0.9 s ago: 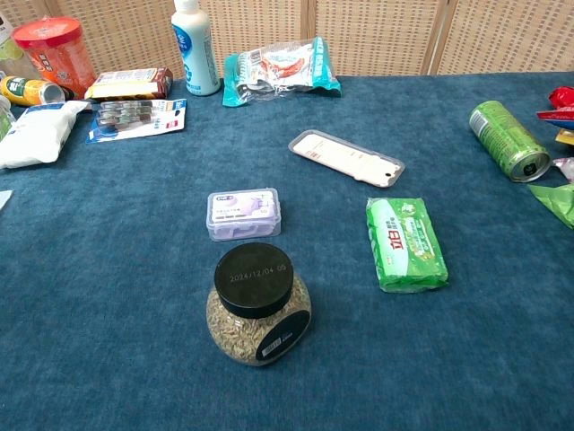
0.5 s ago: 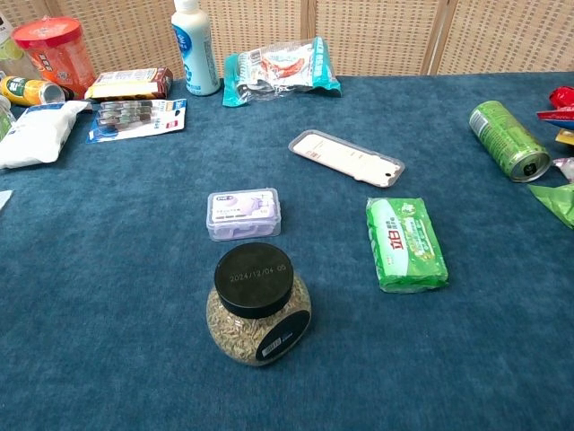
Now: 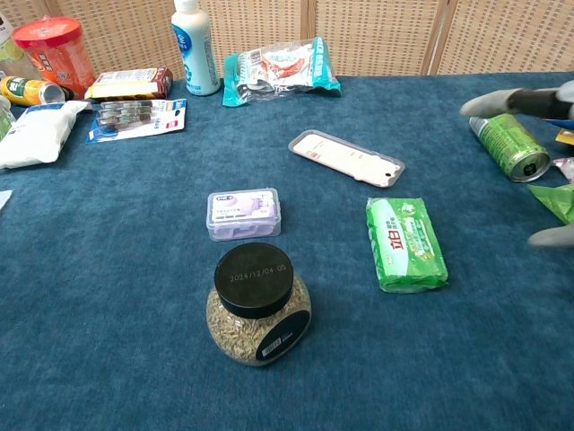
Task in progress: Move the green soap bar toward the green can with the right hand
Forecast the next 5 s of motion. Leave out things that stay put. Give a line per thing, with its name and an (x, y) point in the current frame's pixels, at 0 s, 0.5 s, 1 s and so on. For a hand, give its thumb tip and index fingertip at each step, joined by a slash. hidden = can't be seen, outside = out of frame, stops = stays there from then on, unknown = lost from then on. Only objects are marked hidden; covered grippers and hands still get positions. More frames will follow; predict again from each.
green soap bar: (406, 244) (406, 244) (406, 244) (406, 244) (413, 223) (414, 217) (414, 216) (421, 209) (435, 199) (438, 198) (440, 200)
right robot hand: (530, 241)/(461, 111) (447, 269)/(387, 142) (388, 294)/(335, 172) (398, 297)/(344, 185) (422, 245)/(374, 144) (436, 214)/(389, 114) (389, 224)/(344, 125) (408, 229)/(368, 136) (448, 223)/(407, 133) (436, 225)/(394, 139) (423, 228)/(387, 156)

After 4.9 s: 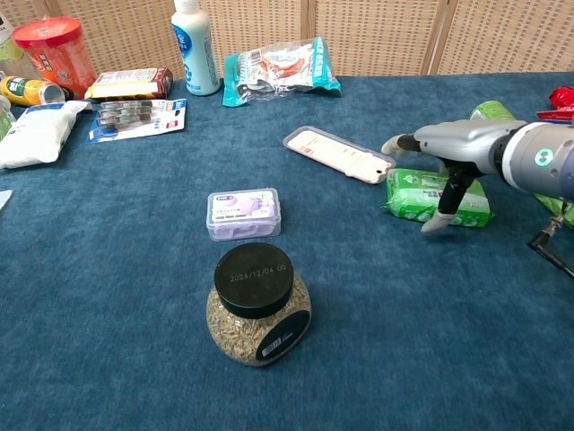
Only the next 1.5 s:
green soap bar: (438, 198) (448, 208) (431, 129) (417, 66)
right robot hand: (423, 230)/(383, 151) (422, 223)/(405, 179) (403, 142)/(385, 86) (387, 78)/(370, 13)

